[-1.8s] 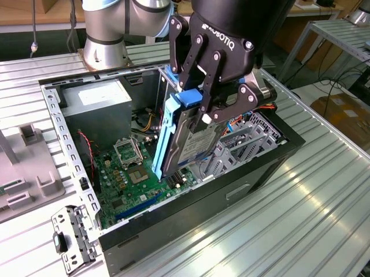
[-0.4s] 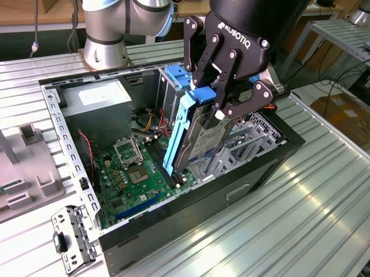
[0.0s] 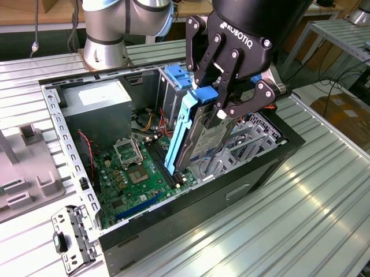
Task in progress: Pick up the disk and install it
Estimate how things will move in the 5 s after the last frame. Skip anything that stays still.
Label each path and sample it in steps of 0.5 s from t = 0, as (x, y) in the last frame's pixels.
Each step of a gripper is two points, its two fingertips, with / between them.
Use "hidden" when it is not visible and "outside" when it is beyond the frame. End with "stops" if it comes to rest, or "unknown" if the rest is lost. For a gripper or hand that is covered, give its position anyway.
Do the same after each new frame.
hard disk in blue caddy: (208, 125) (212, 124) (215, 124) (217, 123) (220, 122) (224, 121) (227, 120) (230, 119) (233, 118) (236, 118) (240, 117)
gripper: (198, 107)/(210, 122) (202, 106)/(214, 121) (205, 106)/(217, 120) (207, 105)/(219, 120) (209, 105)/(221, 119) (212, 104)/(224, 119) (216, 104)/(228, 118) (219, 103)/(231, 117) (223, 102)/(235, 116) (227, 101)/(239, 115) (230, 101)/(243, 114)

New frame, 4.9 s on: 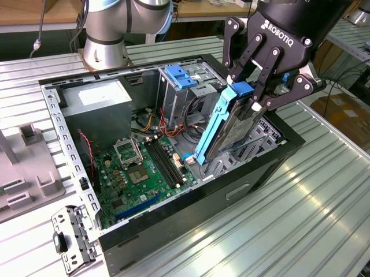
hard disk in blue caddy: (239, 117) (242, 116) (244, 116) (246, 115) (248, 115) (250, 115) (251, 114) (253, 114) (255, 114) (258, 113) (261, 112)
gripper: (229, 101)/(242, 114) (232, 100)/(245, 113) (235, 100)/(247, 113) (237, 99)/(249, 113) (239, 99)/(251, 112) (240, 99)/(253, 112) (243, 99)/(255, 111) (245, 98)/(257, 111) (247, 98)/(259, 110) (250, 97)/(262, 109) (253, 96)/(265, 109)

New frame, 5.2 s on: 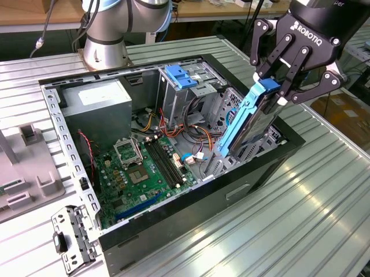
hard disk in blue caddy: (262, 111) (263, 110) (265, 109) (266, 108) (272, 104) (276, 102) (280, 101) (282, 100) (285, 99) (287, 98) (289, 97)
gripper: (254, 96)/(266, 108) (256, 96)/(268, 108) (257, 95)/(269, 107) (258, 93)/(270, 105) (267, 89)/(279, 101) (271, 88)/(283, 100) (275, 87)/(287, 98) (278, 86)/(291, 97) (282, 84)/(294, 96) (285, 83)/(297, 94) (286, 83)/(298, 94)

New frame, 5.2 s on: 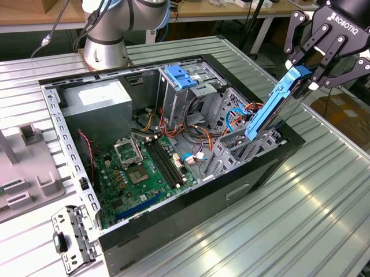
hard disk in blue caddy: (290, 96) (290, 96) (289, 97) (288, 98) (286, 98) (284, 99) (282, 101) (279, 102) (275, 103) (272, 104) (269, 105)
gripper: (286, 83)/(298, 94) (286, 83)/(298, 94) (286, 83)/(298, 94) (283, 84)/(295, 95) (282, 85)/(294, 96) (280, 85)/(292, 97) (278, 87)/(290, 98) (274, 88)/(286, 100) (272, 90)/(283, 101) (268, 88)/(279, 100) (266, 90)/(277, 102)

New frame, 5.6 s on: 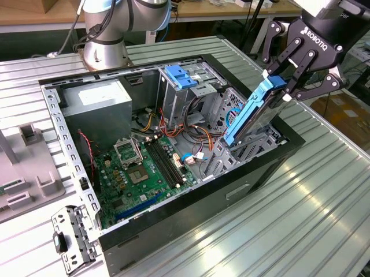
hard disk in blue caddy: (265, 106) (264, 106) (262, 107) (260, 109) (259, 111) (257, 114) (256, 117) (254, 119) (252, 122) stops
gripper: (264, 92)/(274, 104) (262, 93)/(272, 105) (260, 94)/(270, 106) (259, 96)/(268, 108) (257, 98)/(267, 110) (256, 101)/(265, 112) (254, 104)/(264, 115) (253, 106)/(262, 117) (251, 109)/(260, 120) stops

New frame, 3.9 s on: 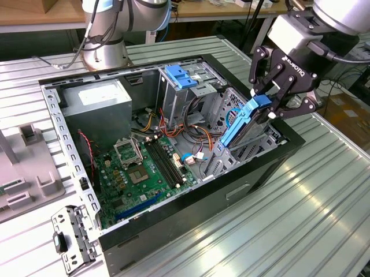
hard disk in blue caddy: (253, 122) (252, 123) (251, 123) (240, 139) (231, 151) stops
gripper: (252, 108)/(261, 119) (251, 110)/(260, 121) (251, 110)/(260, 121) (250, 108)/(261, 123) (249, 107)/(262, 124) (250, 109)/(261, 123) (253, 118)/(254, 119) (253, 121)/(253, 121) (255, 121)/(255, 121) (257, 120)/(257, 120) (258, 121)/(258, 121)

